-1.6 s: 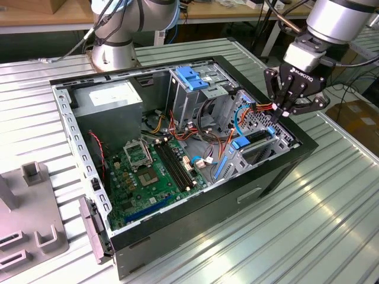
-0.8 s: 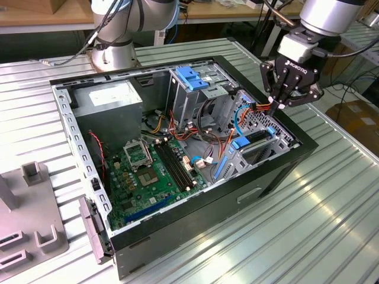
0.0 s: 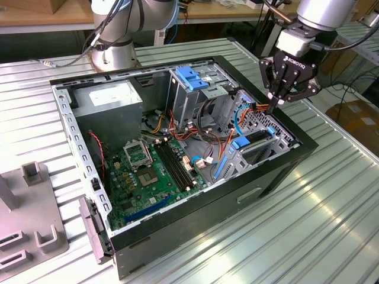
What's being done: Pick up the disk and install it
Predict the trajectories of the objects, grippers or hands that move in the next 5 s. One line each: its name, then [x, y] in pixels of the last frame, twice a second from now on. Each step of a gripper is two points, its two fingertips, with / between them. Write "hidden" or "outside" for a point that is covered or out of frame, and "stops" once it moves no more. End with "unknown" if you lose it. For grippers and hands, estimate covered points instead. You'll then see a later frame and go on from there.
gripper: [272, 108]/[272, 108] [270, 105]/[273, 107] [269, 103]/[277, 108] [270, 103]/[279, 107] [270, 103]/[279, 107] [271, 103]/[280, 106] stops

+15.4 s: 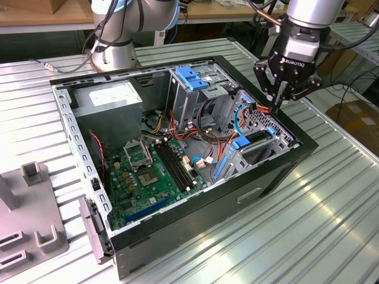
multicoloured SATA power cable: [259, 108] [259, 108] [259, 108] [259, 108] [258, 109] [257, 110] [255, 111] [254, 111] stops
gripper: [272, 108]/[275, 109] [272, 108]/[275, 110] [272, 109]/[275, 110] [272, 109]/[275, 110] [271, 109]/[274, 110] [269, 111]/[272, 112] [268, 111]/[271, 113] [266, 113]/[269, 114] [266, 114]/[268, 116] stops

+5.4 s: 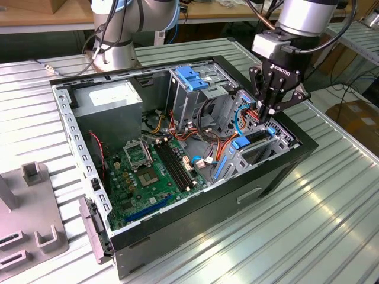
gripper: [263, 117]/[265, 119] [262, 118]/[264, 120] [262, 121]/[264, 123] [262, 123]/[265, 125] [262, 124]/[264, 126] [261, 125]/[264, 127] stops

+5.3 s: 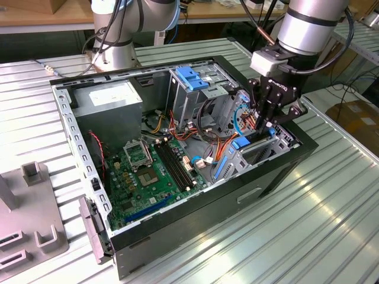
gripper: [259, 127]/[262, 129] [259, 122]/[266, 128] [262, 125]/[262, 125] [262, 125]/[262, 125] [262, 125]/[262, 125] [262, 125]/[262, 125] [264, 122]/[264, 123] [266, 118]/[267, 118] [268, 115]/[268, 115] stops

